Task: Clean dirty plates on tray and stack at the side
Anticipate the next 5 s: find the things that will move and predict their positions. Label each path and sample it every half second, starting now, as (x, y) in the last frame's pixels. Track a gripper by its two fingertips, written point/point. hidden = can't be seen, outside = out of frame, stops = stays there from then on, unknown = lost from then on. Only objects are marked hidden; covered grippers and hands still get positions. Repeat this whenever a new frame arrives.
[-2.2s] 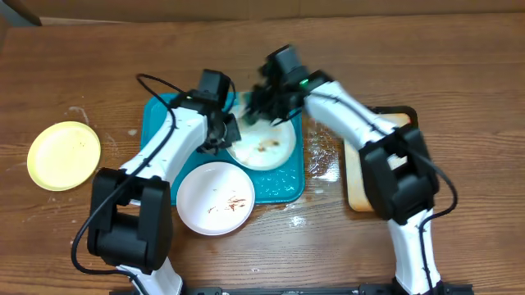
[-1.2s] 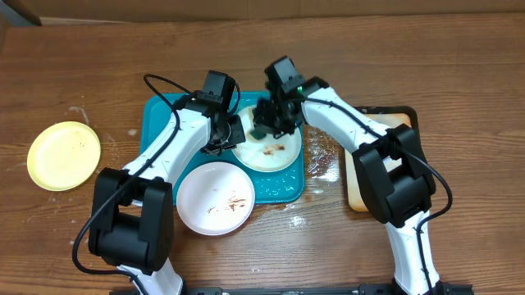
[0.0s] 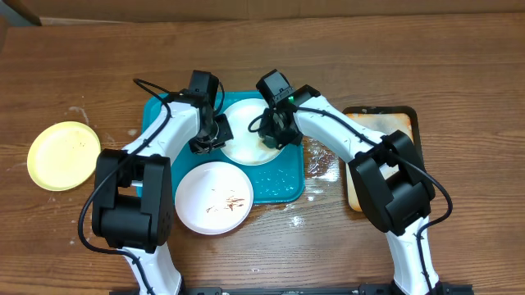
cream-white plate: (253, 132) (255, 134) (259, 136) (258, 141) (258, 143) (258, 143) (259, 144) (256, 136) (251, 126) (246, 116) (231, 114)
green and yellow sponge: (270, 140) (271, 138) (286, 140) (241, 137) (243, 142) (261, 145) (280, 148) (297, 138) (313, 125) (330, 112) (350, 112)
robot's left gripper: (218, 145)/(218, 145) (219, 148)/(219, 148) (225, 150)/(225, 150) (222, 151)/(222, 151) (221, 153)/(221, 153) (221, 153)/(221, 153) (221, 154)/(221, 154) (224, 156)/(225, 156) (217, 156)/(217, 156) (213, 126)/(213, 126) (177, 113)/(178, 113)
robot's right gripper: (277, 139)/(277, 140) (251, 155)/(251, 155) (291, 140)/(292, 140) (246, 138)/(246, 138) (247, 144)/(248, 144) (277, 144)/(277, 144) (292, 146)/(293, 146) (298, 149)/(299, 149) (314, 114)/(315, 114) (338, 107)/(338, 107) (350, 104)/(350, 104)

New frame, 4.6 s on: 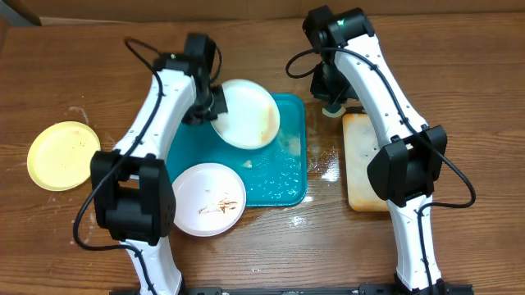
cream-white plate: (245, 114) (227, 114) (215, 110) (220, 95) (222, 93) (223, 98) (233, 106) (231, 119) (198, 128) (139, 139) (81, 151)
green and yellow sponge: (333, 110) (354, 112) (371, 118) (372, 134) (376, 138) stops
robot's left gripper: (208, 117)/(208, 117) (175, 110)/(175, 110) (182, 92)/(182, 92) (212, 84)/(212, 84) (199, 77)/(199, 77) (199, 91)/(199, 91) (195, 91)/(196, 91) (185, 96)/(185, 96) (190, 99)/(190, 99) (87, 110)/(88, 110) (39, 181)/(39, 181)
robot's right gripper: (339, 107)/(340, 107) (356, 103)/(356, 103) (376, 122)/(377, 123) (376, 136)/(376, 136) stops

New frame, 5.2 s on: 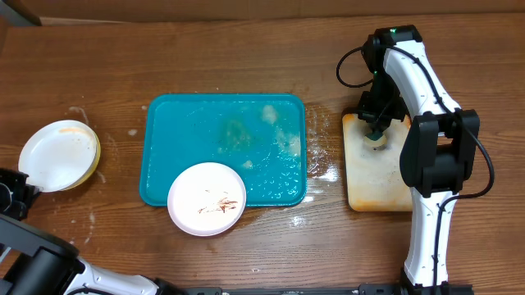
green and yellow sponge: (375, 138) (375, 138) (375, 138) (377, 134) (379, 131) (376, 148) (371, 179) (366, 192) (363, 193) (363, 198) (363, 201)
robot's left gripper: (40, 189)/(40, 189) (44, 186)/(44, 186) (47, 194)/(48, 190) (41, 198)/(50, 174) (88, 111)/(111, 96) (156, 117)/(180, 112) (159, 124)/(184, 118) (170, 157)/(194, 151) (173, 185)/(196, 179) (153, 185)/(176, 173) (184, 190)/(185, 190)
robot's right gripper: (380, 137)/(380, 137) (380, 137)/(380, 137) (380, 137)/(380, 137) (380, 137)/(380, 137) (381, 133)/(381, 133) (393, 117)/(393, 117) (376, 192)/(377, 192) (366, 190)/(367, 190) (365, 189)/(365, 189) (364, 193)/(364, 193) (364, 198)/(365, 198)

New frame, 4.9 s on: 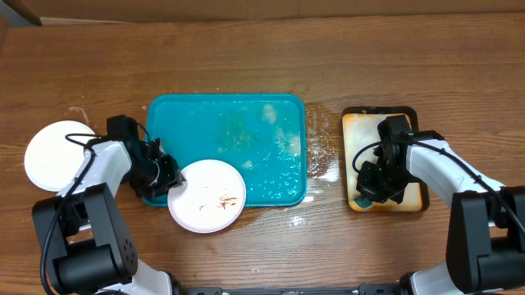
pale pink plate: (207, 196) (222, 182) (238, 168) (249, 161) (248, 162) (248, 164) (253, 169) (256, 166) (250, 162) (243, 161) (242, 161)
green and yellow sponge: (363, 202) (362, 195) (362, 187) (358, 178) (345, 161) (333, 144) (288, 145) (270, 151) (262, 164) stops
robot's left gripper: (174, 190)/(184, 185) (187, 176)/(187, 176) (214, 163)/(214, 163) (212, 166)/(213, 166) (212, 167)/(212, 167) (212, 170)/(212, 170) (215, 175)/(215, 175) (222, 169)/(222, 169) (218, 169)/(218, 169) (208, 167)/(208, 167) (207, 167)/(208, 167)
robot's right gripper: (364, 198)/(365, 198) (364, 197)/(365, 197) (371, 187)/(371, 188) (360, 175)/(360, 175) (374, 172)/(374, 172) (356, 146)/(356, 146) (287, 151)/(287, 151) (270, 162)/(271, 162) (262, 175)/(262, 175) (269, 176)/(269, 176) (246, 166)/(246, 166)

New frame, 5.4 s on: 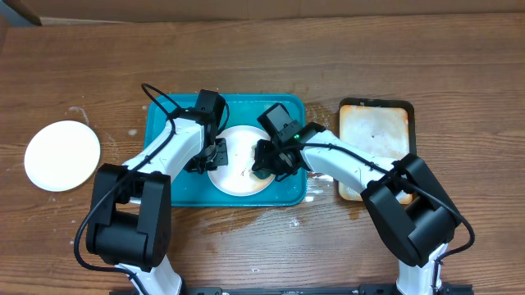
pale pink plate: (242, 161) (243, 161) (251, 160) (260, 160) (265, 160) (266, 160) (267, 158) (264, 152) (257, 146) stops
green and yellow sponge: (261, 167) (267, 152) (261, 154) (254, 156) (258, 156) (278, 154) (272, 155) (249, 157) (250, 157) (255, 153) (254, 143)
robot's left gripper: (207, 167)/(207, 167) (208, 167)/(208, 167) (226, 167)/(226, 167) (231, 165)/(231, 165) (229, 167)/(229, 167) (230, 166)/(230, 166) (231, 165)/(231, 165) (228, 160)/(228, 160) stops
robot's right gripper: (265, 168)/(265, 168) (272, 150)/(272, 150) (272, 151)/(272, 151) (256, 155)/(256, 155) (255, 157)/(255, 157) (288, 152)/(289, 152) (281, 150)/(281, 150) (252, 157)/(252, 157) (254, 156)/(255, 156) (282, 153)/(282, 153) (278, 138)/(278, 138)

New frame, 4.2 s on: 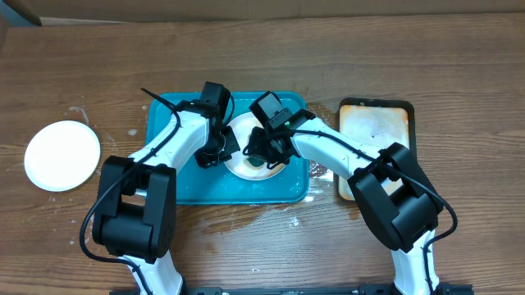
pale pink plate: (257, 146) (258, 146) (259, 146) (261, 146) (263, 146) (265, 146) (265, 146) (265, 146) (239, 131) (192, 104) (198, 91)
green and yellow sponge: (255, 159) (254, 150) (254, 140) (262, 138) (274, 138) (290, 137) (331, 131) (356, 138) (371, 144) (378, 157) (377, 163)
robot's left gripper: (223, 159)/(223, 159) (224, 160)/(225, 160) (225, 161)/(225, 161) (224, 162)/(224, 162) (228, 160)/(228, 160) (230, 161)/(230, 161) (229, 158)/(229, 158) (236, 151)/(236, 151) (203, 133)/(203, 133) (158, 110)/(158, 110) (177, 87)/(177, 87)
robot's right gripper: (262, 158)/(262, 158) (292, 148)/(292, 148) (263, 132)/(263, 132) (257, 143)/(257, 143) (288, 133)/(288, 133) (292, 137)/(292, 137) (329, 121)/(330, 121) (368, 141)/(368, 141) (381, 140)/(381, 141) (384, 153)/(384, 153) (384, 161)/(385, 161)

